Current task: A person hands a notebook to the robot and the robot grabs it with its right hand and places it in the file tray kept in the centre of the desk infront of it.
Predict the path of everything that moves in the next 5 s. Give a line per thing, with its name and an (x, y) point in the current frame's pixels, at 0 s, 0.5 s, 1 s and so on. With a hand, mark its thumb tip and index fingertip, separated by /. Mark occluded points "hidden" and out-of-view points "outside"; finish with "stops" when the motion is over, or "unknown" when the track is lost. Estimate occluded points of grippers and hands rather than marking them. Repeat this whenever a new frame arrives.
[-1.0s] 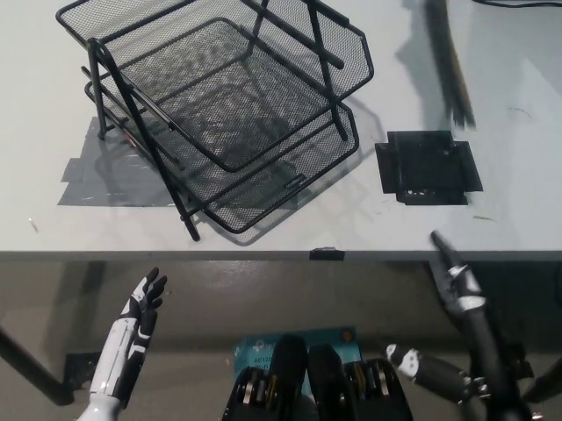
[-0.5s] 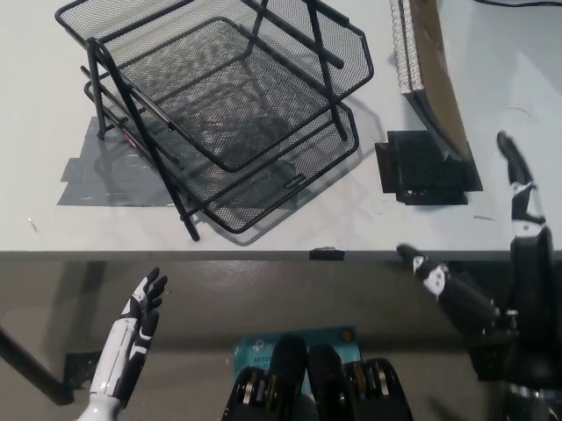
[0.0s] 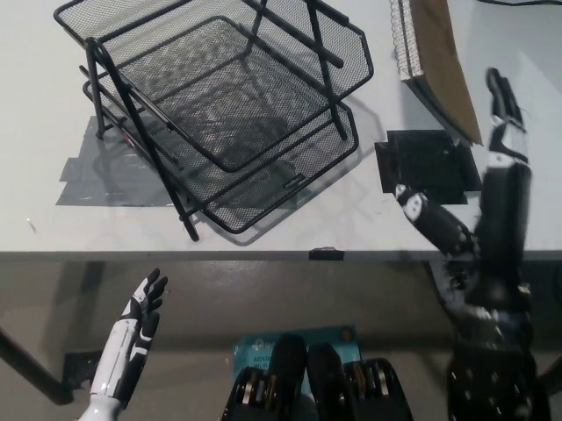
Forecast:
brown spiral notebook: (432, 48) (428, 50) (434, 47) (439, 41) (457, 28) (524, 12) (482, 14) (310, 45) (269, 84) (263, 93) (249, 81)
left robot hand: (154, 313)/(157, 270) (154, 314)/(158, 271) (155, 314)/(158, 271) (155, 317)/(159, 274) (158, 327)/(161, 284) (159, 328)/(161, 286) (159, 329)/(161, 286) (159, 327)/(162, 284) (161, 328)/(164, 285) (163, 326)/(166, 282) (165, 322)/(169, 278)
right robot hand: (397, 188)/(493, 70) (378, 125)/(464, 23) (393, 82)/(472, 0) (418, 59)/(461, 13) (440, 44)/(484, 50) (491, 13)/(533, 14) (441, 14)/(477, 12) (331, 80)/(339, 70) (301, 126)/(302, 120) (287, 142)/(287, 137) (268, 123)/(270, 118)

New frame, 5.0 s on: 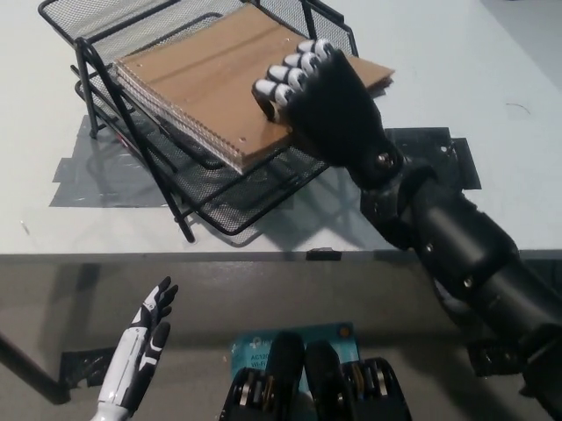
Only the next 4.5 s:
brown spiral notebook: (249, 81) (225, 42) (228, 54) (227, 55) (237, 59) (248, 68) (251, 73) stops
left robot hand: (165, 322)/(169, 278) (167, 318)/(169, 275) (168, 316)/(170, 272) (168, 316)/(171, 274) (170, 318)/(171, 279) (170, 319)/(172, 282) (171, 313)/(173, 276) (173, 308)/(175, 271) (175, 310)/(177, 273) (171, 330)/(174, 292)
right robot hand: (268, 123)/(270, 118) (220, 66)/(209, 53) (235, 86)/(232, 76) (239, 88)/(191, 31) (266, 103)/(224, 23) (312, 115)/(289, 6) (334, 116)/(321, 17) (365, 163)/(364, 66) (419, 267)/(437, 149) (399, 342)/(434, 241)

